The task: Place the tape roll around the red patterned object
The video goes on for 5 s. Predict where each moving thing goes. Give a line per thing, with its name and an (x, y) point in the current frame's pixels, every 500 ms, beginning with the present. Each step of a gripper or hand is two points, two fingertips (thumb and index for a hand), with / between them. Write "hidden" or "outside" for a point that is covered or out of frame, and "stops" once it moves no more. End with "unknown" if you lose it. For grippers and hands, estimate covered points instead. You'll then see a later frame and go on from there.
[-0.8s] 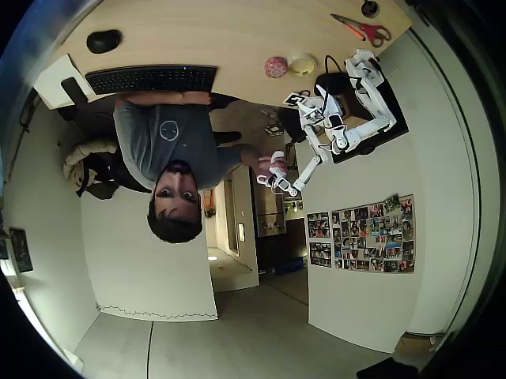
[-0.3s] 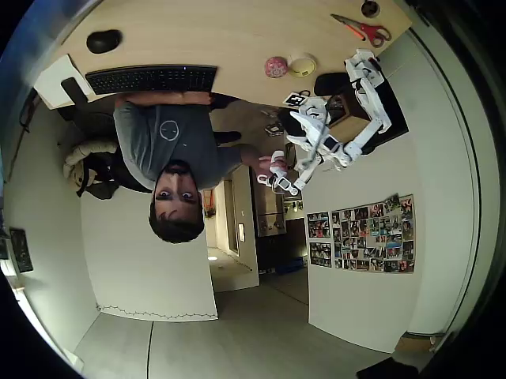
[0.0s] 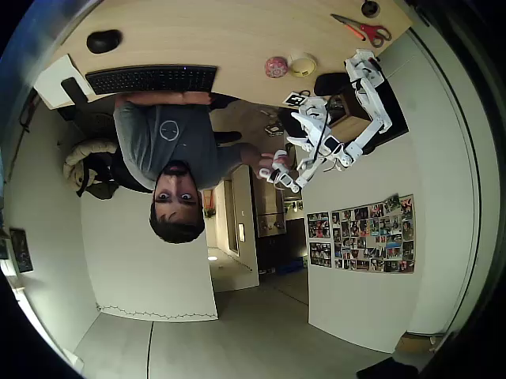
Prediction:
white robot gripper: (292, 114)/(287, 138) (300, 107)/(293, 133) (291, 111)/(290, 118) (299, 107)/(298, 110) (307, 98)/(305, 101) (307, 84)/(306, 87) (297, 75)/(296, 77) (294, 73)/(293, 75) (293, 69)/(291, 74) (304, 72)/(301, 78) (304, 77)/(302, 84)
hand on the right: (263, 171)/(274, 175) (263, 173)/(274, 175) (263, 177)/(274, 175) (265, 170)/(278, 170) (267, 161)/(280, 163) (266, 149)/(277, 152) (261, 138)/(272, 142) (262, 133)/(272, 137) (266, 127)/(273, 136) (273, 132)/(279, 140) (272, 140)/(278, 147)

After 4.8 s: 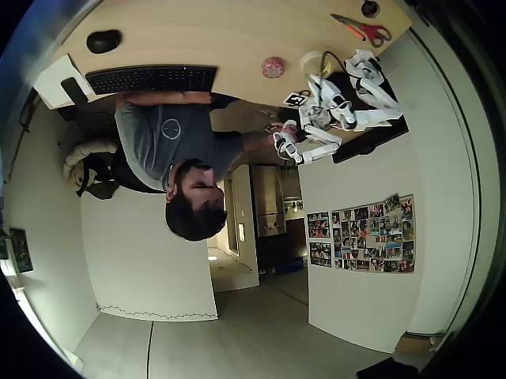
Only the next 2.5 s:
masking tape roll: (315, 65) (296, 70) (279, 74) (276, 72) (272, 69) (270, 67)
white robot gripper: (311, 75)/(309, 81) (294, 81)/(292, 87) (281, 86)/(279, 92) (289, 87)/(288, 93) (298, 89)/(297, 93) (304, 91)/(304, 94)
hand on the left: (204, 102)/(213, 98) (204, 102)/(213, 98) (202, 102)/(212, 98) (193, 106)/(205, 97) (184, 109)/(198, 97) (177, 111)/(192, 96)
hand on the right: (277, 137)/(283, 144) (264, 145)/(271, 152) (255, 153)/(262, 159) (260, 154)/(268, 159) (264, 155)/(274, 159) (267, 156)/(279, 159)

